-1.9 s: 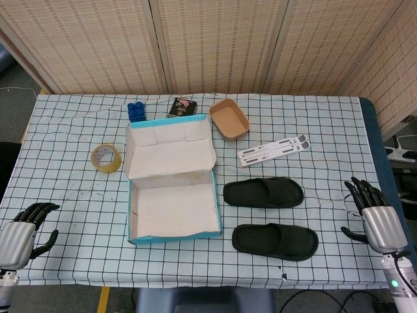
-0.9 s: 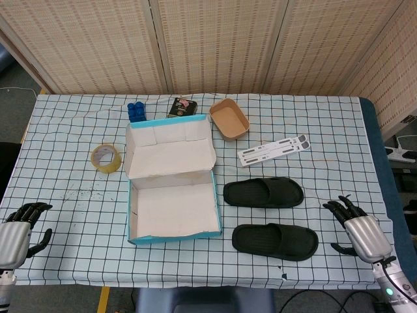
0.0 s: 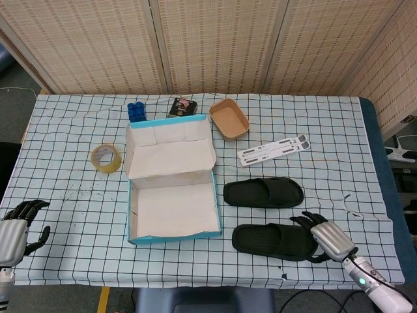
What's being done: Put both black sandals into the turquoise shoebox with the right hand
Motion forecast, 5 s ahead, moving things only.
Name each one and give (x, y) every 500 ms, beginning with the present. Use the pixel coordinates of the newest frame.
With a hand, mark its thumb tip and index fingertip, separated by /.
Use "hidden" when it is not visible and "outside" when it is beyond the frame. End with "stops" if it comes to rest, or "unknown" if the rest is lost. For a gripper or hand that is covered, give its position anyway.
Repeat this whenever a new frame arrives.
black sandal: (276, 241) (275, 243) (274, 242) (278, 232) (251, 216) (208, 208) (183, 213) (180, 214) (171, 211) (173, 213) (174, 216)
right robot hand: (307, 258)/(291, 218) (300, 261)/(282, 222) (297, 259)/(280, 225) (302, 253)/(286, 216) (277, 236)/(262, 198) (235, 224)/(218, 190) (205, 226)/(191, 195) (196, 227)/(182, 197) (185, 224)/(173, 194) (192, 223)/(179, 196) (195, 219)/(176, 190)

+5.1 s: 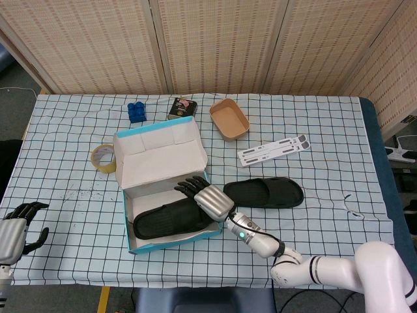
black sandal: (264, 192) (264, 192) (264, 192) (263, 192) (259, 192) (259, 192) (258, 190) (252, 180) (228, 181) (180, 190) (164, 188)
right robot hand: (195, 218)/(175, 188) (227, 212)/(210, 177) (283, 208)/(270, 175) (282, 212)/(273, 175) (278, 209)/(269, 172) (279, 208)/(265, 176) (277, 206)/(265, 174) (271, 198)/(265, 168) (250, 196)/(238, 169) (201, 203)/(189, 177) (182, 202)/(171, 175)

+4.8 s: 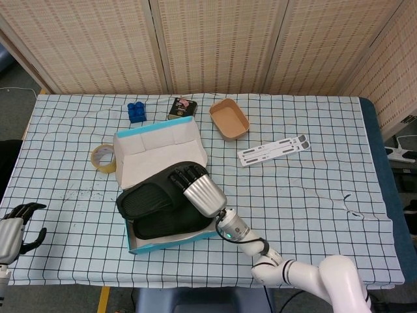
black sandal: (174, 217) (174, 218) (169, 228) (168, 233) (174, 229) (176, 228) (172, 237) (170, 237) (169, 238) stops
black sandal: (163, 191) (166, 184) (159, 192) (160, 197) (171, 193) (174, 192) (163, 203) (161, 205) stops
turquoise shoebox: (166, 186) (167, 185) (161, 193) (160, 197) (169, 192) (175, 192) (170, 199) stops
right robot hand: (182, 204)/(170, 177) (183, 199)/(172, 172) (179, 208)/(167, 182) (179, 213)/(167, 188) (188, 207)/(179, 183) (193, 205)/(183, 181) (185, 213)/(170, 191) (181, 220)/(167, 199) (175, 220)/(160, 200) (172, 221)/(157, 201) (172, 224)/(158, 205)

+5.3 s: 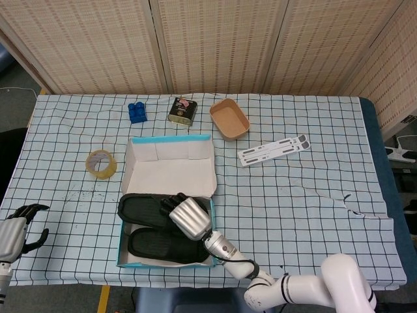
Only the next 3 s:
black sandal: (169, 245) (172, 252) (176, 255) (180, 255) (183, 252) stops
black sandal: (163, 211) (167, 221) (176, 225) (178, 225) (180, 222) stops
turquoise shoebox: (168, 202) (171, 207) (177, 210) (179, 209) stops
right robot hand: (173, 227)/(160, 209) (176, 233)/(167, 213) (182, 237)/(174, 217) (184, 233)/(172, 212) (188, 229)/(174, 208) (235, 221)/(225, 204) (301, 209)/(296, 196)

